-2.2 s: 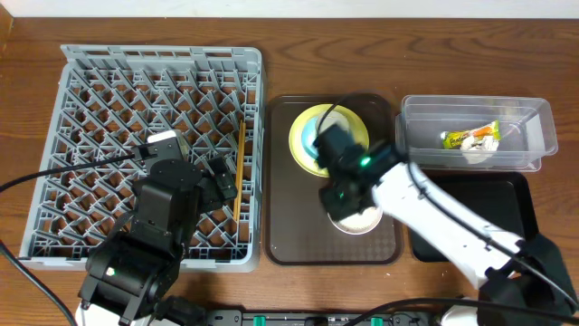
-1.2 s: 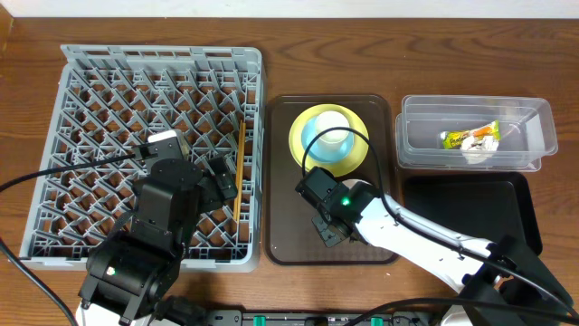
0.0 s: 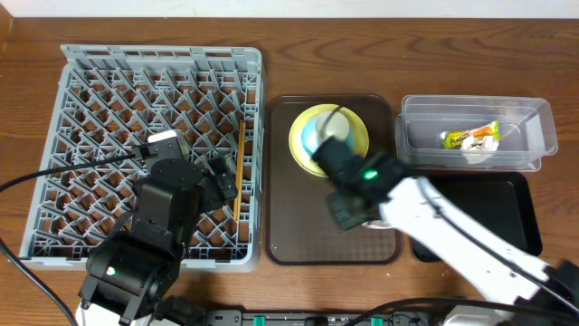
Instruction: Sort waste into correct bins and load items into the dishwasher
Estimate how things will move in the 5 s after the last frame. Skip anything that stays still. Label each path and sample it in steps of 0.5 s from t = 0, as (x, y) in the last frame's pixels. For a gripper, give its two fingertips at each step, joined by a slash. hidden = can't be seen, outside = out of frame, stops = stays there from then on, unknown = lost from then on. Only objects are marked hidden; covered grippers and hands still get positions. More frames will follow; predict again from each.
white bowl: (379, 201) (419, 201) (460, 201) (476, 197) (487, 191) (492, 188) (490, 188) (490, 188) (488, 189) (475, 187) (442, 185)
robot's right gripper: (354, 210)/(354, 210) (453, 182)/(453, 182) (458, 191)/(458, 191) (489, 197)/(489, 197) (492, 192)/(492, 192) (502, 182)/(502, 182) (501, 183)/(501, 183) (500, 183)/(500, 183) (501, 183)/(501, 183) (489, 182)/(489, 182) (445, 172)/(445, 172)

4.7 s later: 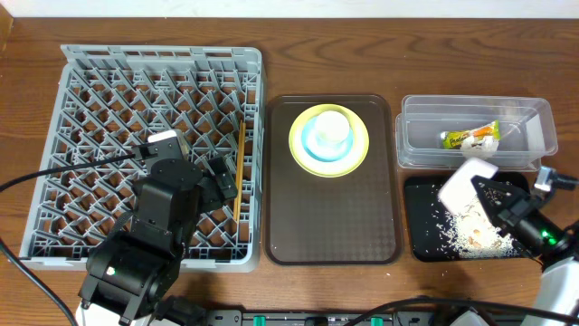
white bowl: (468, 185) (425, 185) (367, 196) (328, 210) (323, 212) stops
robot's left gripper: (168, 173)/(219, 157) (168, 173)/(219, 157) (168, 173)/(218, 157) (168, 173)/(218, 157) (168, 173)/(218, 157) (168, 173)/(218, 157) (168, 173)/(218, 157) (168, 173)/(218, 157) (168, 170)/(219, 154) (211, 141)/(257, 132) (269, 124)/(320, 121)
robot's right gripper: (473, 179)/(473, 179) (423, 176)/(423, 176) (338, 195)/(338, 195) (300, 220)/(314, 216) (370, 172)/(402, 175) (501, 176)/(539, 214) stops

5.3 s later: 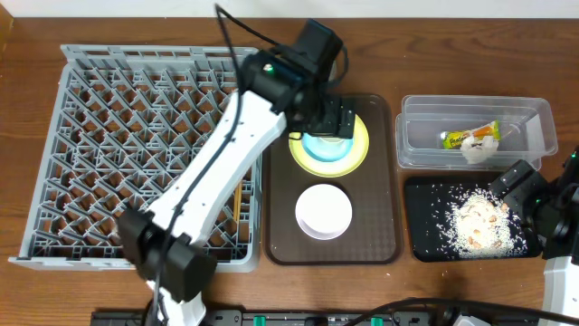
white cup: (332, 129) (332, 129) hidden hidden hidden hidden hidden hidden (242, 151) (241, 171) (233, 185)
robot's left gripper: (298, 124)/(347, 126) (335, 118)/(358, 119) (341, 132)/(354, 134) (336, 129)/(348, 131) (331, 136)/(345, 139) (330, 136)/(332, 137) (314, 111)/(316, 111) (255, 100)/(256, 99) (239, 138)/(240, 138) (236, 164)/(236, 163) (229, 179)/(229, 178)

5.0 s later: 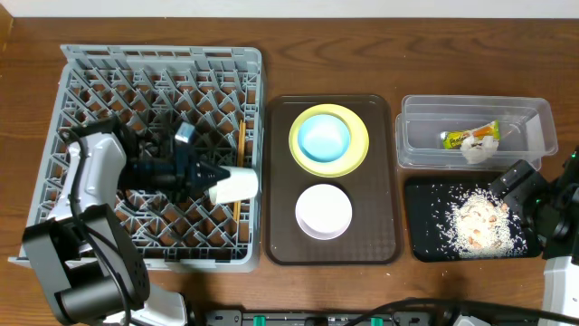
white cup: (233, 185) (224, 190) (214, 195) (204, 202) (201, 210) stops
robot's left gripper: (229, 179)/(229, 178) (212, 190)/(212, 187) (201, 201)/(205, 190) (173, 211)/(182, 196) (153, 221)/(181, 195) (187, 201)/(189, 200) (194, 202)/(197, 201) (201, 201)/(204, 200) (183, 217)/(187, 215) (181, 205)/(206, 190) (209, 201)/(211, 200)

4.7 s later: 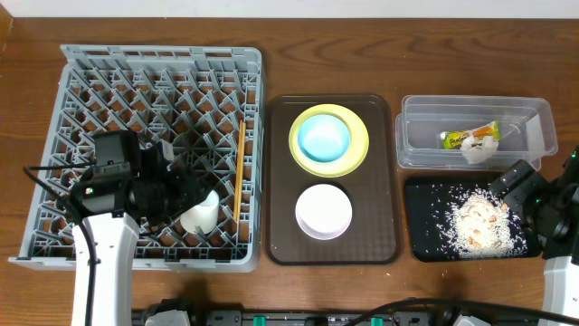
robot's left gripper: (192, 199)/(207, 189) (208, 205)/(209, 204) (180, 222)/(182, 221) (237, 180)/(247, 178) (302, 204)/(316, 207) (337, 208)/(350, 214) (336, 207)/(350, 213) (337, 217)/(349, 223) (335, 220)/(344, 224) (348, 215)/(362, 222) (345, 230)/(355, 235)

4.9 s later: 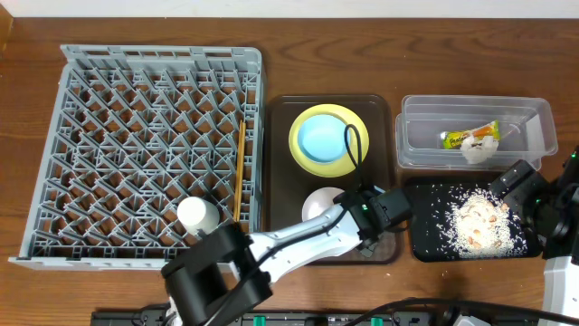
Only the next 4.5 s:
white bowl: (329, 215) (317, 217) (331, 198) (370, 222) (375, 228) (375, 230) (370, 230) (364, 229) stops
robot's left gripper: (345, 228)/(358, 235) (339, 230)/(341, 231) (304, 150)/(306, 151) (267, 155)/(276, 153) (309, 184)/(326, 190) (359, 226)/(382, 243) (324, 201)/(346, 218) (270, 181)/(292, 193) (342, 203)/(367, 217) (380, 234)/(400, 253)

